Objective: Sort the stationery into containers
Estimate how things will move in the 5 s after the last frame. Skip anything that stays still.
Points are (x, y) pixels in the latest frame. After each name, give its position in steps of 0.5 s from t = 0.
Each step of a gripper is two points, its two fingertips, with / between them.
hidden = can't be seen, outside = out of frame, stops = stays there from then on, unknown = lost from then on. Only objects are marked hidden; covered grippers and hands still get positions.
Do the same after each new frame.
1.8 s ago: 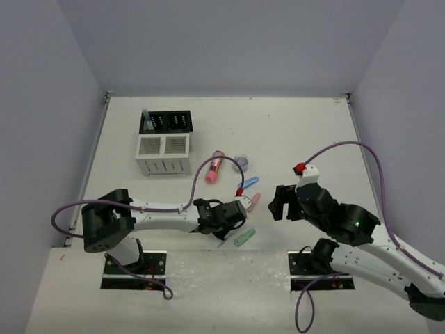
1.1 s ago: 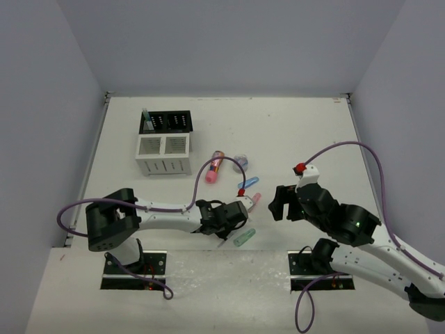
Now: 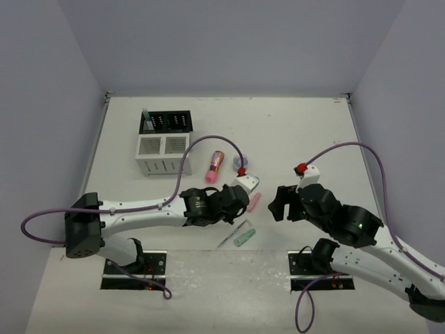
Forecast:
orange highlighter pen: hidden hidden (182, 171) (184, 172) (185, 173) (185, 173) (187, 174) (188, 175) stops
robot's left gripper: (233, 208)/(233, 209) (194, 172)/(195, 172) (176, 182)/(177, 183) (179, 184)/(180, 185) (181, 185)/(182, 185) (182, 185)/(183, 186) (182, 186)/(183, 186) (184, 187)/(185, 187) stops
robot's right gripper: (270, 205)/(289, 201) (252, 208)/(268, 204) (235, 218)/(246, 200) (231, 222)/(229, 203) (230, 226)/(227, 210) (219, 208)/(228, 198) (231, 205)/(237, 207) (228, 215)/(235, 219) (225, 217)/(231, 221) (226, 219)/(231, 222) (229, 221)/(231, 222)

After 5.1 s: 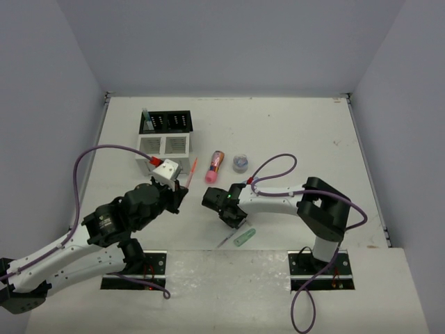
orange highlighter pen: (191, 176) (199, 182) (230, 196) (232, 196) stops
clear highlighter cap: hidden hidden (255, 152) (243, 159) (238, 166) stops
robot's left gripper: (186, 188)/(187, 189) (196, 190)/(197, 190) (228, 204)/(228, 205) (230, 206)/(231, 206) stops
robot's right gripper: (230, 221)/(231, 222) (248, 180)/(250, 181) (255, 152)/(256, 151) (243, 159)/(244, 158) (237, 164)/(238, 163) (239, 165)/(240, 164) (239, 166)/(240, 165) (238, 167)/(239, 166) (238, 167)/(239, 166) (238, 166)/(239, 165) (242, 165)/(243, 164)

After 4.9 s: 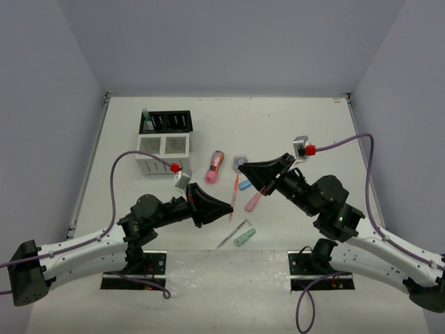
orange highlighter pen: (234, 198) (235, 198) (234, 197) (234, 197) (234, 197) (234, 196) (232, 195) (232, 192) (232, 189) (232, 186) (232, 185)
robot's left gripper: (232, 207)/(232, 207) (233, 207)/(233, 208) (232, 206)/(233, 207) (232, 206)/(232, 207) (233, 207)/(233, 207) (232, 205)/(232, 206) (231, 203)/(231, 204) (229, 199)/(229, 200) (230, 197)/(230, 198) (230, 195)/(231, 196) (230, 183)/(238, 196)
robot's right gripper: (240, 165)/(241, 164) (242, 165)/(243, 164) (241, 166)/(242, 165) (241, 167)/(242, 166) (239, 167)/(240, 166) (239, 169)/(240, 168) (237, 171)/(238, 170) (235, 172)/(236, 171) (233, 177)/(236, 174) (229, 180)/(231, 177) (229, 180)/(230, 180)

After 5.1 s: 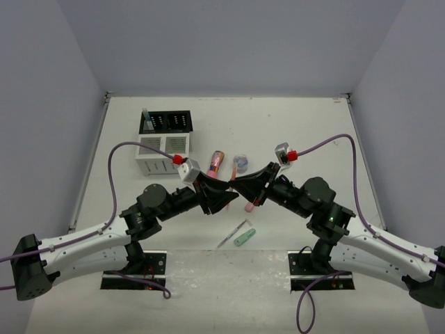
orange highlighter pen: (232, 185) (230, 182) (231, 186) (231, 189) (231, 186) (225, 184) (218, 183) (225, 195) (223, 198) (204, 165) (180, 128)
clear highlighter cap: (235, 167) (234, 164) hidden hidden (236, 169) hidden hidden hidden (232, 185) (206, 147) (177, 111)
robot's left gripper: (233, 184)/(238, 193) (237, 188)/(237, 188) (236, 195)/(237, 196) (237, 197)/(237, 197) (236, 194)/(236, 194) (231, 188)/(231, 189) (224, 185)/(224, 185) (229, 198)/(229, 198) (229, 201)/(230, 201) (218, 178)/(218, 178) (155, 86)/(155, 86)
robot's right gripper: (229, 181)/(230, 180) (228, 185)/(234, 177) (234, 172)/(240, 165) (233, 169)/(234, 169) (233, 170)/(233, 169) (228, 169)/(228, 168) (221, 166)/(221, 166) (231, 176)/(231, 176) (237, 173)/(246, 166) (241, 176)/(249, 169) (259, 181)/(267, 174)

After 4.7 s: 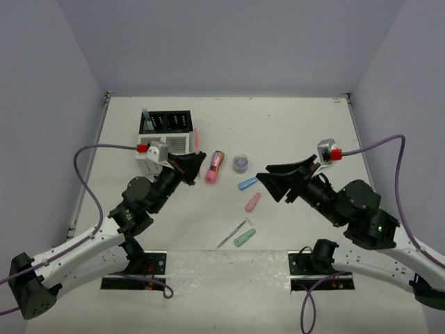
orange highlighter pen: (197, 153) (168, 112) (149, 93) (146, 100) (149, 111) (153, 118) stops
clear highlighter cap: (196, 133) (164, 97) (145, 81) (142, 88) (145, 101) hidden hidden (151, 114) stops
robot's left gripper: (203, 152)/(204, 152) (148, 89)/(149, 88) (146, 93)/(146, 93) (150, 101)/(151, 101) (150, 112)/(151, 112) (143, 115)/(160, 110) (125, 85)/(147, 74) (217, 176)/(240, 187) (224, 213)/(236, 225) (225, 220)/(234, 230) (227, 226)/(234, 233)
robot's right gripper: (257, 173)/(266, 166) (263, 186)/(271, 179) (273, 188)/(281, 180) (278, 190)/(285, 182) (277, 191)/(284, 183) (272, 191)/(281, 182) (263, 183)/(284, 174) (279, 165)/(303, 170) (282, 172)/(303, 176) (280, 175)/(300, 177) (278, 176)/(298, 177)

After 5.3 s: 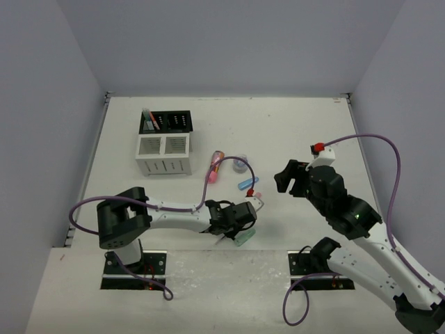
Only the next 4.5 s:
thin purple pen: (229, 232) (219, 225) (200, 178) (179, 185) (185, 193) (185, 193) (188, 196) (221, 208) (231, 213) (232, 214)
clear pen cap: hidden (249, 221) (249, 221) (249, 221) (249, 221) (249, 221) hidden (252, 177) (246, 183) (240, 188)
robot's left gripper: (232, 229)/(233, 230) (221, 221)/(221, 221) (197, 179)/(197, 179) (180, 184)/(181, 184) (185, 190)/(186, 190) (186, 191)/(186, 191) (189, 192)/(190, 192) (224, 204)/(224, 204) (233, 210)/(233, 210) (233, 211)/(233, 211)
robot's right gripper: (276, 175)/(296, 177) (274, 177)/(293, 178) (249, 203)/(262, 199) (242, 214)/(248, 211) (243, 217)/(249, 214) (245, 220)/(246, 219) (249, 198)/(249, 198) (261, 168)/(261, 168) (248, 178)/(248, 177) (240, 182)/(240, 181)

